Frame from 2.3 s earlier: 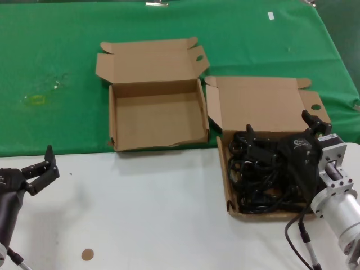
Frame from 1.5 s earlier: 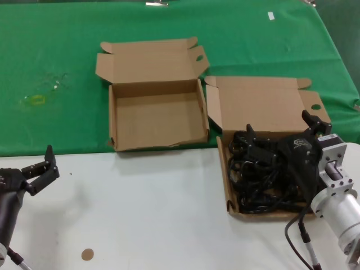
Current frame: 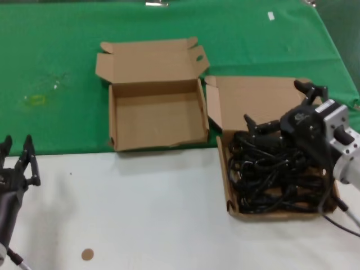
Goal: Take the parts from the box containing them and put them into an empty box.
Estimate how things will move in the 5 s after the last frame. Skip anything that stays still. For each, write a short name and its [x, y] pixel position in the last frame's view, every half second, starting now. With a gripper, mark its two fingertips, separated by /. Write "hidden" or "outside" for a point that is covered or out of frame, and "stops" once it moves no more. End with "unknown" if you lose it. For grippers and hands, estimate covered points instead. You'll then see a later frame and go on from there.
bundled black power cord: [274, 171] [274, 171] [274, 171] [274, 171] [273, 171] [273, 170] [271, 158] [248, 136] [204, 111] [169, 101] [157, 98]
robot's left gripper: [10, 141]/[32, 140] [18, 140]/[25, 139] stops
robot's right gripper: [248, 118]/[295, 85] [261, 156]/[286, 105] [285, 194]/[286, 138] [282, 192]/[280, 142] [277, 186]/[275, 151] [276, 179]/[275, 160] [277, 168]/[276, 159] [250, 138]/[250, 129] [204, 114]/[203, 106] [164, 105]/[164, 97] [156, 104]/[155, 96]

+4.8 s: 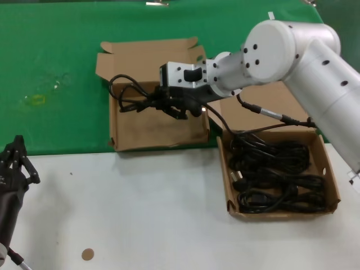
bundled black power cord: [156, 99] [158, 97] [152, 116] stops
robot's left gripper: [20, 140]/[24, 139] [20, 140]/[24, 139] [20, 140]/[24, 139] [19, 140]/[24, 139] [15, 140]/[28, 140] [6, 142]/[36, 141] outside/[45, 143] outside/[50, 146] stops
robot's right gripper: [155, 104]/[155, 96] [158, 101]/[158, 93] [157, 99]/[156, 84] [161, 105]/[159, 71] [147, 118]/[152, 70] [140, 122]/[160, 72] [154, 119]/[189, 77] [189, 118]/[234, 88] [238, 124]/[290, 107] [251, 127]/[304, 113] [251, 127]/[304, 113]

